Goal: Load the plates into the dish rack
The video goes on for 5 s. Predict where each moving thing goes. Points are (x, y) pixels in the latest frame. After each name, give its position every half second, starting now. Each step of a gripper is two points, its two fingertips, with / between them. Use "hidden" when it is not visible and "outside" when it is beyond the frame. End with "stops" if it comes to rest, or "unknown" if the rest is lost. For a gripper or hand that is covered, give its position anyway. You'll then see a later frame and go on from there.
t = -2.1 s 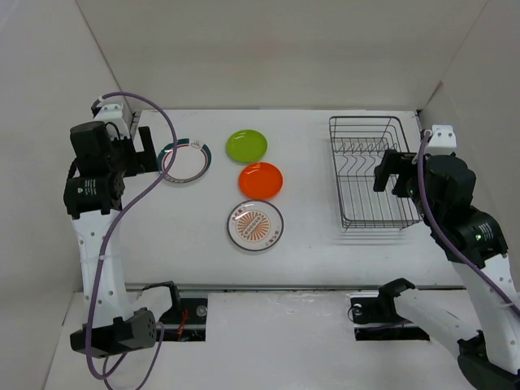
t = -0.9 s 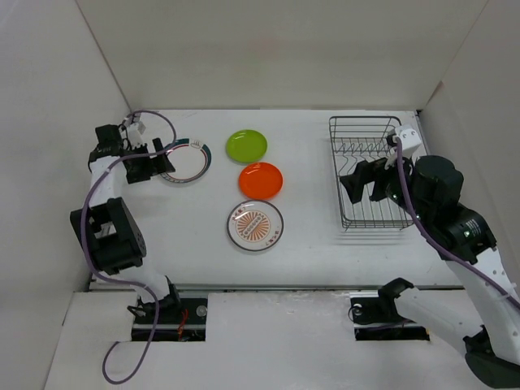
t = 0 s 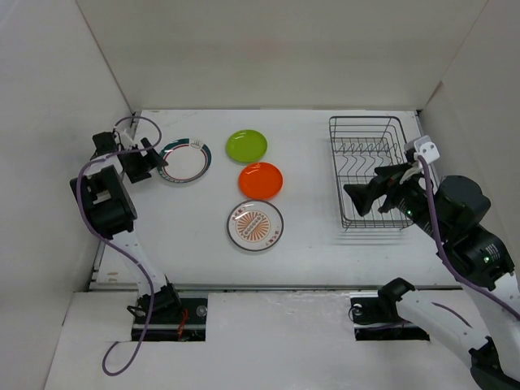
white plate with teal rim: (184, 161) (186, 161) (193, 164) (199, 164) (205, 152) (228, 160) (246, 150) (355, 116) (364, 125) (362, 127) (355, 135)
robot's left gripper: (151, 175)/(167, 164) (160, 170)/(169, 164) (169, 171)/(171, 170) (170, 160)/(171, 159) (173, 140)/(174, 141) (199, 142)/(199, 142) (191, 135)/(204, 142) (177, 136)/(198, 138) (173, 136)/(195, 138) stops
robot's right gripper: (344, 183)/(373, 168) (340, 182)/(368, 167) (339, 180)/(367, 166) (313, 185)/(338, 172) (279, 169)/(300, 154) (247, 164)/(260, 149) (269, 146)/(270, 146) (370, 122)/(372, 122) (381, 129)/(383, 129) (379, 130)/(381, 130) (370, 138)/(372, 138)

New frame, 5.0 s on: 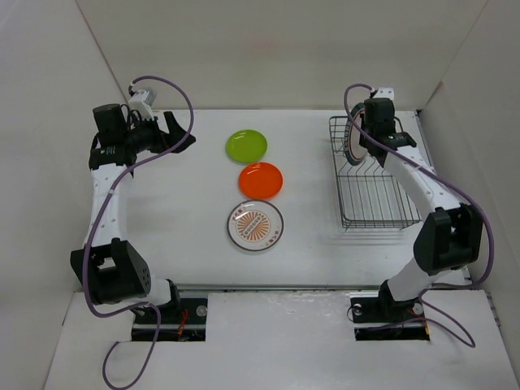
white plate with teal rim: (356, 134) (352, 143) (352, 149) stops
white plate with orange sunburst: (255, 226) (255, 226) (255, 226) (255, 226) (255, 226) (258, 229) (256, 220) (255, 185) (281, 165) (340, 119) (395, 109)
robot's left gripper: (172, 136)/(194, 138) (172, 139)/(194, 140) (185, 161)/(205, 164) (218, 204)/(232, 207) (234, 213)/(243, 214) (239, 218)/(239, 218) (235, 206)/(236, 206) (233, 164)/(233, 164) (238, 159)/(239, 160) (224, 148)/(243, 161) (215, 144)/(238, 155)
robot's right gripper: (372, 136)/(374, 136) (366, 142)/(370, 142) (360, 134)/(390, 136) (348, 123)/(380, 122) (337, 136)/(367, 134) (335, 136)/(365, 133) (330, 145)/(358, 141) (296, 167)/(313, 150) (274, 184)/(276, 181) (325, 139)/(326, 139) (419, 123)/(421, 123)

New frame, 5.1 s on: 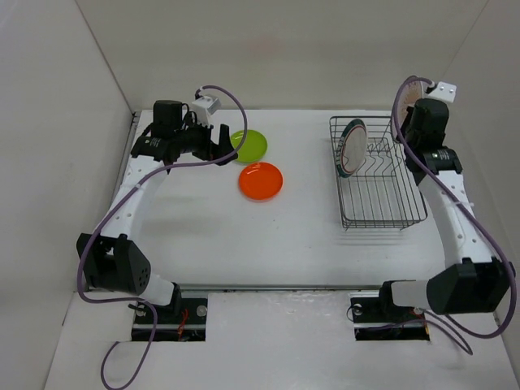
white plate with orange sunburst: (408, 110) (384, 130) (375, 142) (371, 151) stops
lime green plate: (246, 146) (246, 146) (246, 146) (246, 146) (246, 146) (246, 146) (247, 147) (246, 140) (244, 120) (273, 162) (285, 152)
robot's left gripper: (215, 144)/(237, 154) (213, 143)/(236, 154) (213, 143)/(236, 154) (213, 148)/(236, 159) (215, 164)/(236, 166) (215, 158)/(233, 153) (226, 145)/(235, 141) (231, 142)/(231, 141) (225, 109)/(225, 109) (256, 147)/(257, 147) (256, 139)/(257, 140)
robot's right gripper: (412, 127)/(413, 127) (391, 144)/(392, 145) (383, 150)/(384, 151) (377, 148)/(391, 151) (392, 115)/(423, 124) (358, 122)/(388, 119) (346, 127)/(374, 122) (328, 141)/(354, 136) (305, 155)/(327, 147) (291, 148)/(309, 139) (280, 159)/(281, 159)

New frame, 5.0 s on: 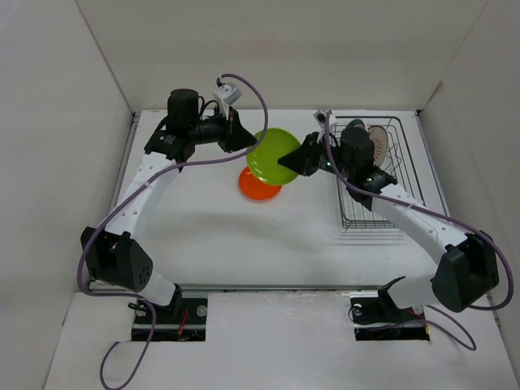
lime green plate: (275, 157) (376, 110) (419, 116) (408, 131) (398, 140) (391, 148) (383, 154) stops
robot's left gripper: (256, 139)/(257, 140) (234, 128)/(257, 140) (230, 133)/(254, 145) (232, 135)/(254, 148) (232, 136)/(254, 148) (232, 135)/(254, 148) (229, 147)/(251, 158) (225, 170)/(245, 176) (235, 174)/(250, 176) (247, 178)/(248, 178) (243, 160)/(243, 160)
robot's right gripper: (280, 159)/(281, 158) (366, 114)/(369, 115) (429, 121)/(432, 122) (415, 133)/(418, 134) (403, 146)/(406, 146) (396, 152)/(401, 153) (401, 144)/(429, 151) (419, 110)/(450, 122) (367, 125)/(391, 122) (350, 140)/(372, 136) (317, 168)/(333, 160)

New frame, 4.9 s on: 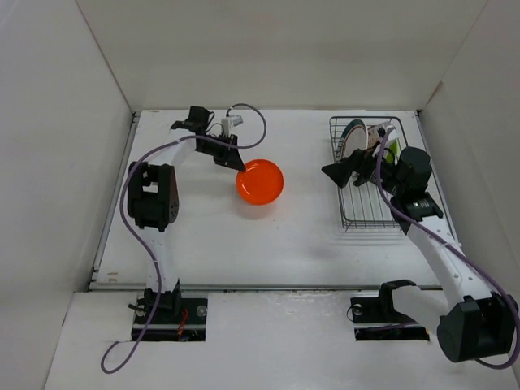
orange plate: (260, 182) (263, 171) (268, 171) (372, 107) (418, 117) (412, 129) (409, 137) (405, 140) (400, 145) (393, 153) (392, 154)
robot's left gripper: (245, 169)/(246, 169) (248, 151)/(249, 152) (251, 153)/(252, 154) (234, 148)/(253, 159) (230, 145)/(250, 156) (227, 146)/(248, 157) (227, 146)/(248, 157) (227, 146)/(249, 158) (227, 144)/(248, 157) (226, 144)/(248, 157) (176, 109)/(208, 115)
robot's right gripper: (322, 167)/(339, 160) (276, 188)/(287, 178) (275, 174)/(276, 174) (377, 115)/(380, 115) (436, 120)/(439, 120) (418, 135)/(421, 135) (415, 143)/(418, 143) (412, 145)/(414, 146) (406, 149)/(414, 150) (409, 135)/(438, 140) (405, 107)/(437, 110)

